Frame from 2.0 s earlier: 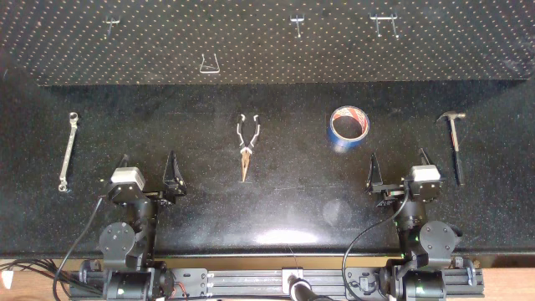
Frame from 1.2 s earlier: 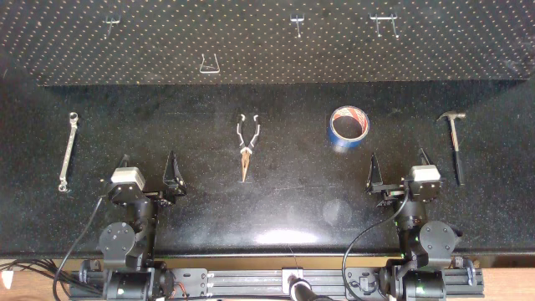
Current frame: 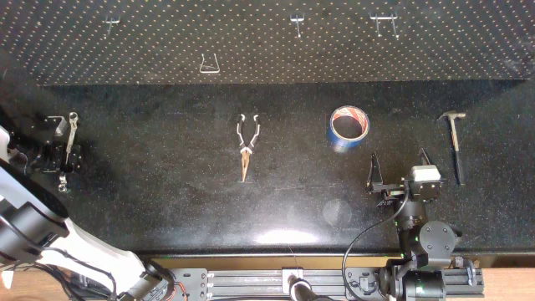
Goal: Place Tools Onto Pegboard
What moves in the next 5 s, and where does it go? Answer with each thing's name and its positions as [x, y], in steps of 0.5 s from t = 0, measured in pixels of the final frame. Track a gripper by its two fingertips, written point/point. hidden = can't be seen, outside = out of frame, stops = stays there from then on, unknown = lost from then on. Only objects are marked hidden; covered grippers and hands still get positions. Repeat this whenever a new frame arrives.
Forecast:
silver wrench: [69, 152] [71, 153] [115, 120] [123, 89] [122, 66] [125, 53] [128, 48] stops
needle-nose pliers: [247, 145] [247, 145] [247, 145] [247, 145] [247, 145] [247, 145] [247, 145] [247, 145] [247, 145] [246, 144] [230, 119]
robot's left gripper: [45, 167]/[83, 166] [69, 161]/[70, 161] [121, 127]/[122, 127] [130, 94]/[131, 94] [125, 75]/[126, 75] [129, 91]/[168, 86] [213, 148]/[252, 142] [226, 134]/[264, 134] [229, 134]/[266, 134] [238, 134]/[258, 134] [222, 112]/[240, 112]

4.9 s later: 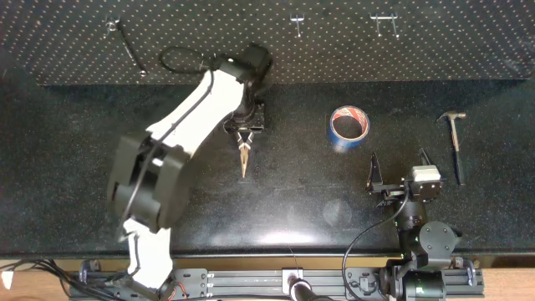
needle-nose pliers: [245, 140] [169, 33] [188, 49] [200, 57] [208, 65] stops
blue tape roll: [348, 128] [348, 128] [348, 128] [348, 128] [348, 128] [348, 128] hidden hidden [289, 28] [291, 30] [294, 34]
robot's left gripper: [239, 131]/[255, 131] [154, 22]/[178, 17] [180, 40]/[201, 36] [182, 46]/[213, 39] [108, 145]/[153, 142] [140, 153]/[180, 153] stops
robot's right gripper: [372, 153]/[416, 149] [372, 153]/[416, 149] [372, 153]/[416, 149] [372, 153]/[416, 149] [372, 153]/[417, 150] [371, 155]/[414, 152] [307, 131]/[339, 122] [311, 76]/[313, 76] [273, 28]/[274, 27] [261, 31]/[275, 27] [248, 46]/[274, 37]

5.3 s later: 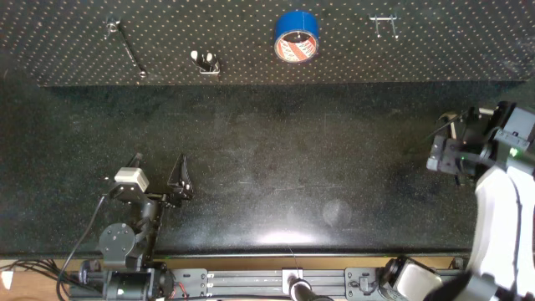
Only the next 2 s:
claw hammer with black grip: [455, 145] [442, 139] [428, 126] [404, 85] [381, 44]
robot's right gripper: [434, 146]/[475, 156] [437, 160]/[470, 154] [421, 123]/[423, 123] [386, 66]/[387, 65] [360, 61]/[391, 54]

